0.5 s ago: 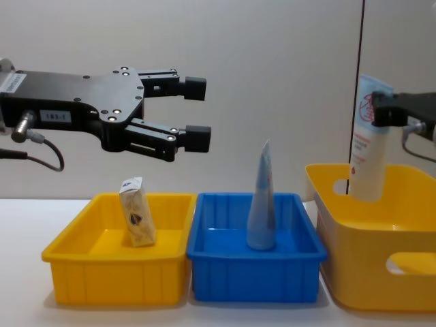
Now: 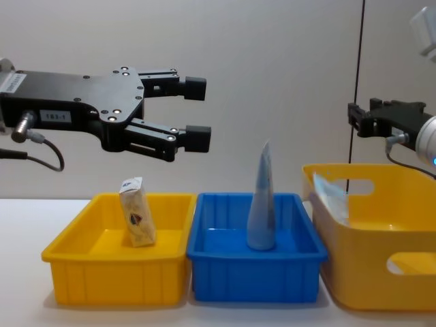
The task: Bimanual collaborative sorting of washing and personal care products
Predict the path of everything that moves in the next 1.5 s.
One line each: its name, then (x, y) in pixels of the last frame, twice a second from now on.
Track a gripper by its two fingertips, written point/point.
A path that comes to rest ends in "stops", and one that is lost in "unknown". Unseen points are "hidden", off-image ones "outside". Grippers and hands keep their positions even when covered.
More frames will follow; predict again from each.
white and blue cosmetic tube: (339, 223) (342, 231) stops
right gripper: (349, 113)/(373, 108) (328, 110)/(372, 99) (310, 97)/(359, 88) (296, 95)/(343, 88)

